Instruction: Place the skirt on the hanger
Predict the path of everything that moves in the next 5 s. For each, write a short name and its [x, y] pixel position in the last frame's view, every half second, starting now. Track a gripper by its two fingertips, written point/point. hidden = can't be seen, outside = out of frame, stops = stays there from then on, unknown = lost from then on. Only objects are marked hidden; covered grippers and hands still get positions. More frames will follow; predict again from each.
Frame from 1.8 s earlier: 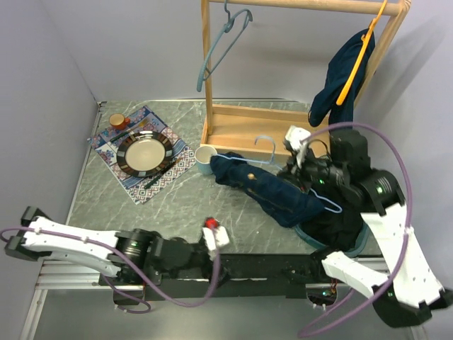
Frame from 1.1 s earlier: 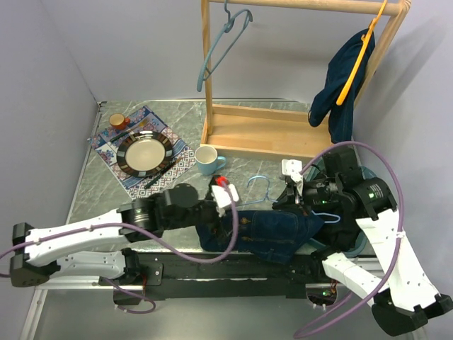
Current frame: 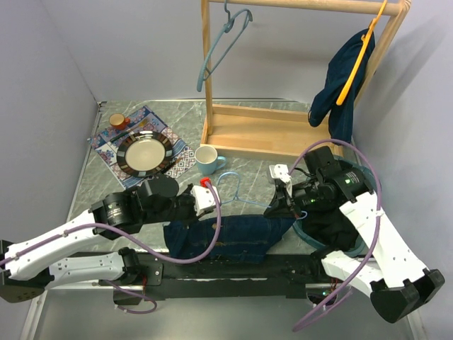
denim skirt with brass button: [226, 237] [260, 218] [265, 159] [295, 127] [304, 100] [308, 91] [305, 96] [311, 98] stops
light blue wire hanger: [239, 205] [267, 190] [287, 122] [310, 87] [325, 55] [330, 45] [326, 49] [326, 54] stops
robot's left gripper: [212, 208]/[212, 208] [189, 158]/[210, 184] [180, 180]/[201, 199] [181, 184]/[202, 203] [186, 188]/[206, 206] [186, 188]/[206, 206] [186, 188]/[206, 206] [185, 187]/[205, 205] [185, 187]/[205, 206] stops
robot's right gripper: [264, 216]/[264, 216] [286, 202]/[286, 202] [306, 152]/[306, 152] [315, 111]/[315, 111] [322, 72]/[322, 72] [320, 62]/[320, 62] [309, 68]/[312, 71] [314, 79]/[337, 80] [305, 161]/[328, 146] [318, 196]/[336, 187] [325, 189]/[325, 189]

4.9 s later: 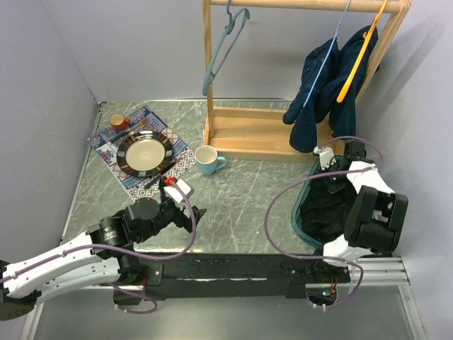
black skirt: [332, 204] [330, 187] [271, 197] [248, 211] [238, 216] [232, 216] [229, 215] [229, 215] [228, 215] [229, 213] [224, 214]
robot's left gripper: [186, 190]/[206, 209] [183, 187]/[203, 206] [205, 195]/[220, 216] [185, 184]/[202, 204] [194, 200]/[211, 211] [209, 219]/[230, 229] [200, 231]/[218, 237] [201, 230]/[201, 230] [198, 220]/[199, 220] [193, 219]/[193, 219] [193, 237]/[195, 237]
robot's right gripper: [324, 190]/[324, 190] [339, 148]/[339, 148] [288, 146]/[288, 146] [238, 174]/[238, 174] [225, 205]/[226, 189] [250, 224]/[254, 205] [250, 220]/[257, 205] [246, 231]/[250, 212] [252, 219]/[254, 215] [269, 181]/[269, 181] [274, 214]/[281, 202]

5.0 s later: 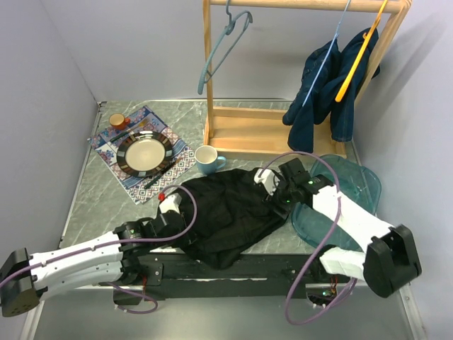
teal plastic hanger: [225, 45] [228, 45] [226, 45] [225, 45] [227, 45] [238, 43] [247, 37] [238, 67] [227, 101] [217, 158] [229, 195]
robot's left gripper: [192, 237]/[196, 237] [181, 220]/[195, 217] [181, 137]/[204, 139] [191, 55]/[213, 60] [209, 61]/[218, 65] [217, 64]/[220, 65] [224, 59]/[224, 59] [220, 65]/[220, 65] [202, 102]/[202, 103] [181, 180]/[181, 180] [191, 206]/[191, 207]
robot's right gripper: [274, 214]/[280, 201] [270, 205]/[277, 184] [261, 207]/[266, 186] [261, 210]/[265, 190] [262, 209]/[267, 189] [265, 209]/[269, 188] [266, 209]/[270, 188] [267, 210]/[271, 189] [268, 214]/[271, 192] [277, 197]/[280, 168] [259, 191]/[258, 162]

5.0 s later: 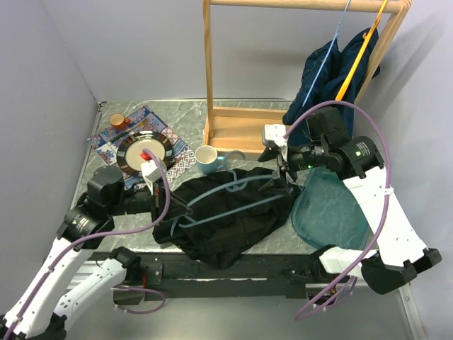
teal plastic hanger: [231, 198] [241, 208] [247, 209] [270, 191] [286, 185] [281, 187] [279, 191] [278, 203] [272, 221] [281, 212] [283, 210]
robot's left gripper: [192, 209]/[192, 209] [203, 212]/[203, 213] [206, 207]/[206, 208] [184, 187]/[200, 197] [201, 228]/[221, 239] [196, 230]/[212, 236] [200, 226]/[202, 226] [197, 221]/[199, 221] [196, 226]/[211, 229] [209, 222]/[227, 233] [209, 219]/[218, 223]
robot's right gripper: [258, 190]/[257, 162] [255, 215]/[252, 197] [259, 209]/[258, 208] [284, 192]/[285, 190] [298, 190]/[299, 188] [291, 193]/[292, 192] [289, 198]/[290, 196] [290, 207]/[290, 205] [284, 224]/[284, 222] [294, 215]/[294, 213] [294, 214]/[294, 212]

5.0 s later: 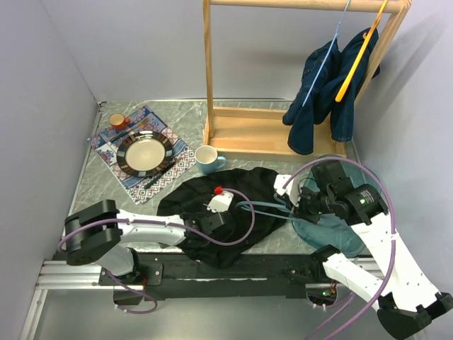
black skirt: [222, 215] [222, 215] [221, 215] [218, 216] [212, 217] [204, 217] [205, 217] [205, 217] [206, 219] [205, 222] [202, 223]
teal plastic hanger: [282, 210] [277, 215] [269, 217] [249, 209] [233, 206] [225, 204] [220, 205] stops
robot's left gripper: [209, 219]/[217, 222] [212, 215]/[212, 215] [217, 208]/[217, 208] [218, 193]/[218, 193] [223, 189]/[226, 190] [187, 173]/[209, 181] [176, 207]/[196, 207] [185, 205]/[185, 205] [219, 209]/[219, 209] [220, 210]/[234, 216] [187, 188]/[203, 213]
robot's right gripper: [293, 214]/[294, 212] [291, 221]/[292, 219] [281, 220]/[281, 218] [256, 212]/[256, 210] [236, 206]/[236, 204] [226, 205]/[227, 203] [221, 205]/[222, 204] stops

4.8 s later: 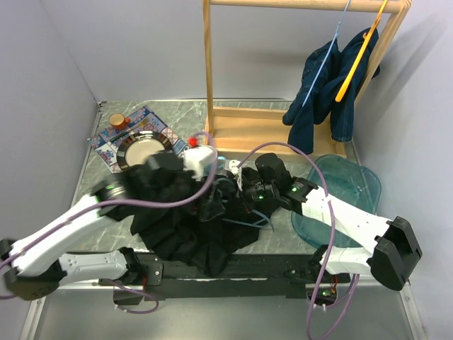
black skirt: [202, 222] [202, 223] [202, 223] [202, 224] [205, 226] [205, 227] [204, 226] [205, 223] [209, 218] [213, 211] [214, 213]
teal plastic hanger: [218, 206] [220, 208] [222, 209] [219, 207] [215, 199] [213, 187] [207, 178] [205, 177] [216, 190] [217, 189] [220, 184]
robot's left gripper: [206, 194]/[224, 210] [194, 194]/[204, 221] [212, 210]/[213, 218] [207, 216]/[208, 218] [202, 211]/[204, 212] [203, 205]/[205, 207] [194, 195]/[196, 196] [189, 197]/[191, 198] [198, 203]/[199, 205] [202, 200]/[203, 202] [208, 198]/[209, 200]
robot's right gripper: [222, 209]/[222, 207] [224, 209]/[224, 208] [229, 217]/[228, 215] [244, 214]/[242, 196] [266, 230]/[262, 203] [244, 226]/[248, 204] [240, 209]/[250, 193] [262, 173]/[262, 173] [269, 162]/[269, 162] [274, 155]/[274, 155] [280, 156]/[280, 156]

